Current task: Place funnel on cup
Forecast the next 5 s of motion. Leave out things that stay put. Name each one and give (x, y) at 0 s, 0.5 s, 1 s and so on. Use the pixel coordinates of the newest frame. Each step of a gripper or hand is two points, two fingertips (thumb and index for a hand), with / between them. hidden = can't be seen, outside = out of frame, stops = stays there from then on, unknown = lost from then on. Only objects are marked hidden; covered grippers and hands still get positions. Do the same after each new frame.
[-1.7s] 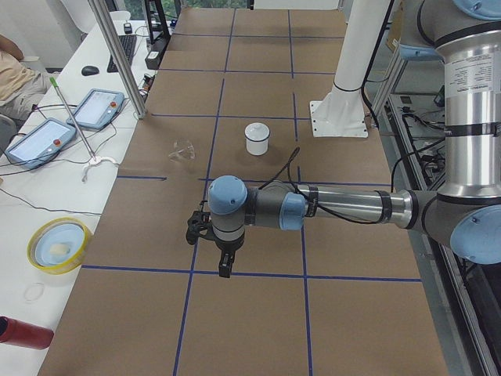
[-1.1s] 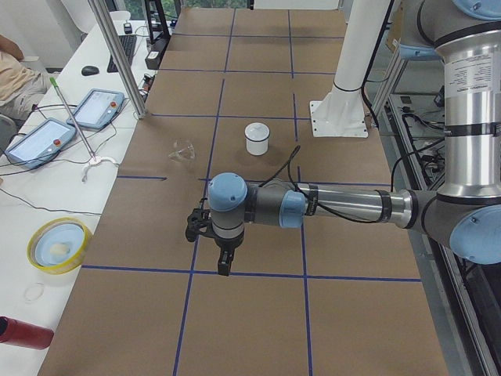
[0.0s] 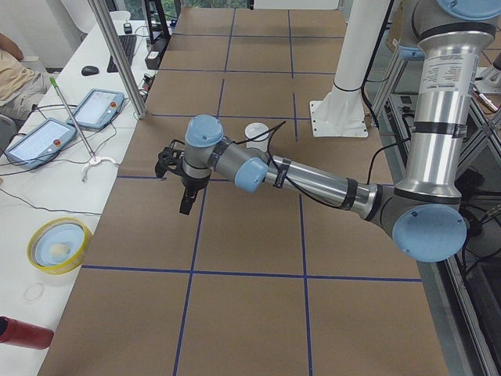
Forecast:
robot's left gripper: (186, 212)/(195, 189) (208, 163)/(211, 143) (241, 129)/(239, 112) (252, 126)/(248, 111) (255, 132)/(252, 118) (257, 132)/(255, 118) (259, 132)/(257, 121) stops

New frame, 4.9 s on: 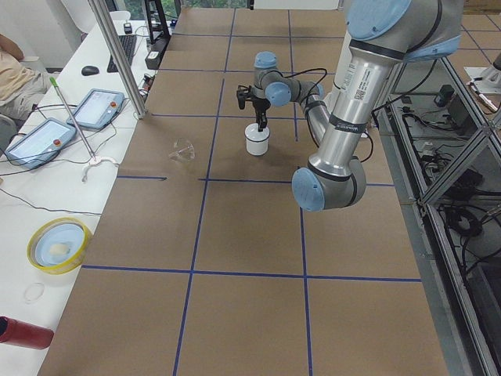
white round lid: (257, 131) (258, 130) (260, 131) (265, 146) (270, 161) (272, 170) stops
robot's left gripper: (261, 132)/(259, 124) (258, 127)/(257, 122) (263, 131)/(263, 125) (267, 162)/(268, 156) (274, 168)/(274, 162) (275, 169)/(275, 163) (275, 171)/(274, 157) (251, 152)/(248, 133) (217, 132)/(205, 114) (192, 137)/(176, 123) (182, 145)/(166, 132)

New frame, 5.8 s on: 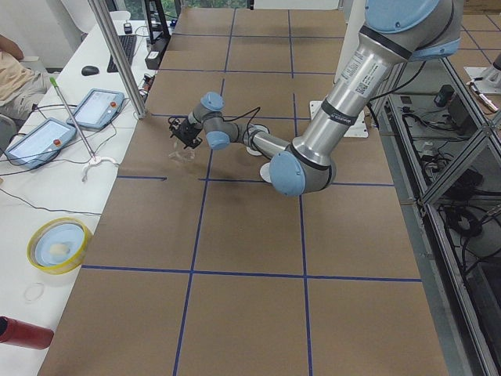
clear funnel: (182, 152) (183, 147) (185, 134) (198, 109) (235, 100) (255, 100) (257, 110) (258, 120) (258, 124) stops
robot's left gripper: (186, 149)/(173, 138) (179, 145)/(177, 142) (173, 125)/(172, 124) (188, 95)/(187, 94) (228, 89)/(227, 89) (251, 94)/(250, 94) (247, 105)/(247, 104) (253, 115)/(253, 115) (254, 120)/(254, 120) (254, 123)/(253, 123) (255, 125)/(255, 124)

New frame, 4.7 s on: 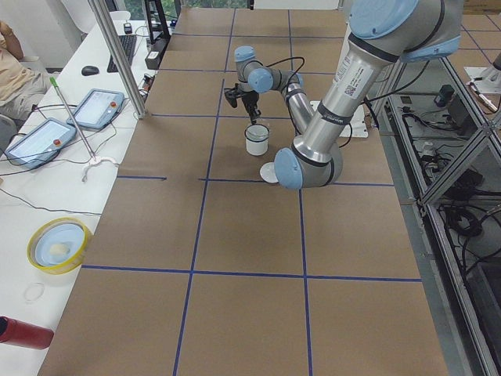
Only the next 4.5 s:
human hand on the left: outside outside (13, 37)/(15, 33) outside outside outside outside (7, 43)/(9, 40) (9, 39)/(10, 32) (12, 34)/(11, 23)
human hand on the right: outside outside (16, 29)/(25, 23) (10, 27)/(16, 21) (4, 26)/(8, 20) (1, 25)/(4, 20) (3, 30)/(5, 24) (8, 38)/(11, 34) (12, 36)/(15, 30) (14, 31)/(18, 23)
robot's left gripper: (255, 124)/(254, 124) (256, 126)/(254, 123) (259, 125)/(251, 114) (243, 138)/(243, 122) (218, 187)/(225, 168) (215, 270)/(224, 243) (228, 295)/(235, 265) (227, 292)/(234, 261) (225, 288)/(233, 258) (224, 286)/(232, 257)

